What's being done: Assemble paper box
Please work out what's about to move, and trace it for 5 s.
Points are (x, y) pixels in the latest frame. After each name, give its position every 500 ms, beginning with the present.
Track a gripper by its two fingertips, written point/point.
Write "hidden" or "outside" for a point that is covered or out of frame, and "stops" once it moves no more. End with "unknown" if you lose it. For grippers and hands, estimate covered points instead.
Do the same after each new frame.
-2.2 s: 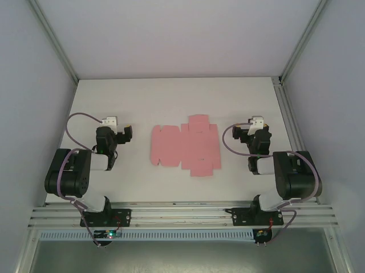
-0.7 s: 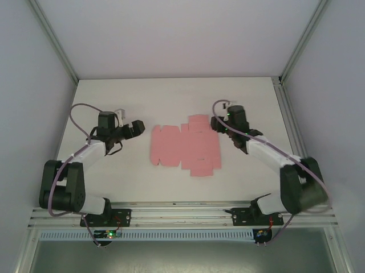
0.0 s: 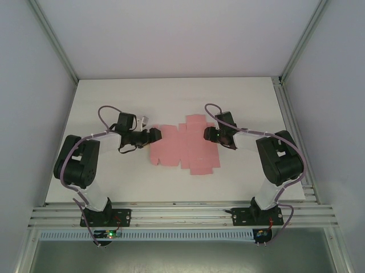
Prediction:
pink paper box blank: (186, 145) (187, 140) (189, 129) (187, 124) (184, 124) (185, 133) (185, 158) (185, 153) (187, 152) stops
robot's left gripper: (153, 141)/(163, 136) (163, 131)/(163, 131) (163, 125)/(163, 125) (157, 123)/(158, 123) (154, 123)/(154, 123) (118, 117)/(137, 113) (134, 121)/(152, 118) (150, 122)/(164, 122) (150, 121)/(165, 123) (149, 128)/(162, 129) (161, 129)/(171, 126)
robot's right gripper: (207, 133)/(215, 134) (208, 129)/(222, 132) (215, 136)/(227, 134) (218, 132)/(219, 131) (213, 133)/(214, 133) (204, 129)/(204, 128) (195, 137)/(194, 136) (192, 130)/(192, 130) (193, 129)/(193, 129) (193, 126)/(194, 125) (194, 131)/(194, 131)

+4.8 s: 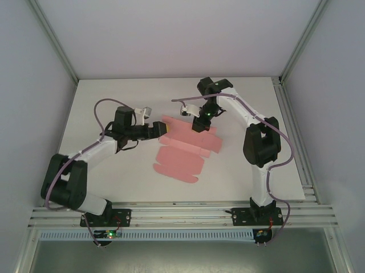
pink paper box blank: (186, 148) (186, 151) (185, 148) (184, 153) (184, 162) (188, 157) (187, 158) (185, 153) (183, 147) (182, 141) (181, 134)
robot's left gripper: (159, 131)/(169, 128) (152, 125)/(164, 121) (160, 129)/(171, 126) (167, 122)/(173, 116) (170, 113)/(174, 111) (156, 122)/(167, 124) (164, 125)/(167, 126) (168, 127)/(169, 127) (171, 120)/(174, 120) (156, 123)/(170, 125) (142, 129)/(156, 127)
robot's right gripper: (194, 130)/(194, 130) (195, 131)/(195, 130) (193, 129)/(193, 129) (193, 134)/(193, 134) (193, 140)/(193, 139) (195, 136)/(195, 135) (195, 136)/(195, 136) (194, 132)/(194, 132) (183, 131)/(183, 131) (190, 124)/(190, 123) (195, 118)/(196, 116)

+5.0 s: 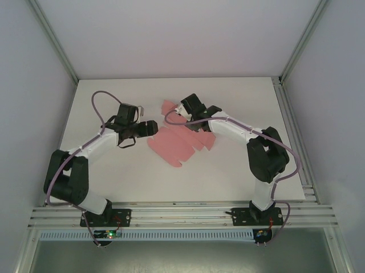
pink paper box blank: (181, 134) (184, 129) (184, 130) (182, 132) (182, 132) (182, 134) (181, 140) (183, 142) (184, 148) (186, 146) (190, 147)
robot's left gripper: (142, 129)/(156, 127) (148, 123)/(160, 120) (155, 114)/(165, 112) (161, 118)/(170, 116) (166, 122)/(172, 120) (172, 122)/(178, 122) (178, 128)/(184, 129) (145, 123)/(161, 121) (135, 122)/(147, 116) (157, 132)/(163, 132) (165, 137)/(170, 139)
robot's right gripper: (194, 118)/(196, 116) (201, 114)/(202, 113) (201, 114)/(201, 114) (200, 115)/(200, 115) (199, 116)/(199, 116) (199, 117)/(200, 117) (199, 120)/(199, 120) (199, 120)/(199, 120) (192, 125)/(192, 125) (192, 123)/(192, 123) (195, 126)/(195, 126)

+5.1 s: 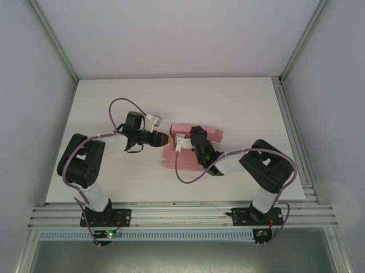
pink paper box blank: (190, 147) (192, 147) (191, 146) (188, 137) (187, 145) (184, 149) (178, 141) (180, 138) (179, 140) (180, 140) (183, 139)
robot's left gripper: (166, 137)/(171, 139) (174, 134)/(177, 135) (174, 129)/(175, 129) (169, 124)/(170, 125) (178, 134)/(178, 134) (180, 127)/(181, 127) (176, 119)/(177, 119) (171, 120)/(172, 120) (165, 123)/(165, 123) (165, 123)/(165, 123) (169, 125)/(169, 125)
robot's right gripper: (195, 126)/(195, 126) (197, 127)/(197, 127) (197, 127)/(197, 127) (192, 135)/(201, 117) (221, 102)/(243, 95) (193, 127)/(207, 117) (187, 123)/(202, 117) (192, 121)/(209, 117) (213, 116)/(233, 108) (201, 133)/(217, 120) (197, 125)/(215, 114)

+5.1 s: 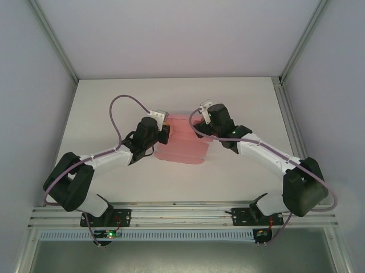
pink paper box blank: (183, 138) (184, 132) (184, 126) (184, 127) (183, 131) (180, 135) (179, 135) (179, 135) (178, 133) (177, 129) (176, 124)
robot's left gripper: (169, 125)/(169, 125) (165, 119)/(165, 119) (164, 112)/(164, 112) (166, 114)/(167, 114) (169, 116)/(169, 116) (166, 119)/(166, 119) (164, 120)/(164, 120) (165, 118)/(165, 118) (165, 117)/(165, 117) (155, 113)/(156, 113) (155, 111)/(155, 111)
robot's right gripper: (198, 122)/(216, 112) (220, 124)/(242, 121) (217, 129)/(235, 129) (207, 122)/(227, 116) (213, 123)/(235, 116) (204, 129)/(224, 118) (210, 132)/(231, 122) (238, 127)/(259, 124) (208, 133)/(220, 126) (213, 128)/(229, 130) (195, 123)/(202, 125)

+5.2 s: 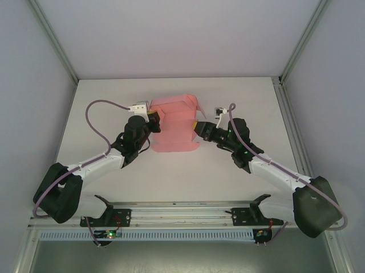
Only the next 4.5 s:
pink paper box blank: (176, 123) (177, 122) (178, 121) (179, 125) (178, 134) (176, 134) (176, 135) (176, 135) (178, 133) (180, 128)
robot's left gripper: (156, 111)/(156, 111) (155, 104)/(155, 104) (160, 104)/(160, 104) (161, 108)/(161, 108) (164, 117)/(164, 117) stops
robot's right gripper: (194, 122)/(196, 123) (197, 120)/(197, 120) (196, 121)/(198, 121) (233, 122)/(247, 123) (212, 128)/(223, 124) (199, 128)/(207, 123) (194, 126)/(202, 121) (191, 126)/(198, 121) (192, 120)/(196, 118) (200, 110)/(200, 110)

